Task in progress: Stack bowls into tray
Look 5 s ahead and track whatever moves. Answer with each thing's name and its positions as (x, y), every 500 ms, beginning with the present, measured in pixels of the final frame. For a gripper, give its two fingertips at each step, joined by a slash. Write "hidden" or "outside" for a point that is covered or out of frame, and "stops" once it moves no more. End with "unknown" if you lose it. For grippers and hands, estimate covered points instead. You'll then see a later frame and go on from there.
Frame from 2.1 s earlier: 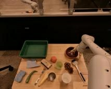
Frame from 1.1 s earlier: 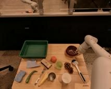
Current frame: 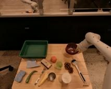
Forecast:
dark brown bowl: (72, 49) (68, 48) (64, 46) (61, 45) (59, 45) (59, 46) (57, 45) (52, 43) (48, 43) (43, 44) (40, 46)
robot's right gripper: (76, 53)/(76, 52) (74, 51)/(73, 51) (70, 50)/(69, 49) (65, 49)/(65, 48) (64, 49)/(63, 48) (64, 49)/(64, 48) (62, 47)/(62, 47) (58, 45)/(57, 45) (52, 44)/(51, 44) (48, 45)/(47, 45) (45, 47)/(45, 47)

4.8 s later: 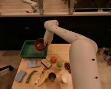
dark brown bowl: (41, 45) (39, 47) (39, 47) (38, 46) (36, 46) (35, 47) (34, 47) (34, 48) (35, 49) stops
robot's right gripper: (47, 46)/(46, 46) (44, 47)/(43, 47) (44, 47)/(43, 47) (44, 47)/(43, 47) (41, 47)/(41, 47) (40, 47)/(39, 47) (39, 48)/(39, 48) (40, 49)/(39, 49) (40, 49)/(40, 49) stops

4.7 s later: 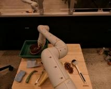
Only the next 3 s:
dark brown bowl: (35, 49) (35, 49) (35, 49) (35, 49) (36, 50) (38, 50) (37, 50)
robot's right gripper: (41, 50)/(40, 50) (41, 50)/(40, 50) (41, 50)/(40, 49) (43, 50)/(37, 49) (45, 50)/(35, 49) stops

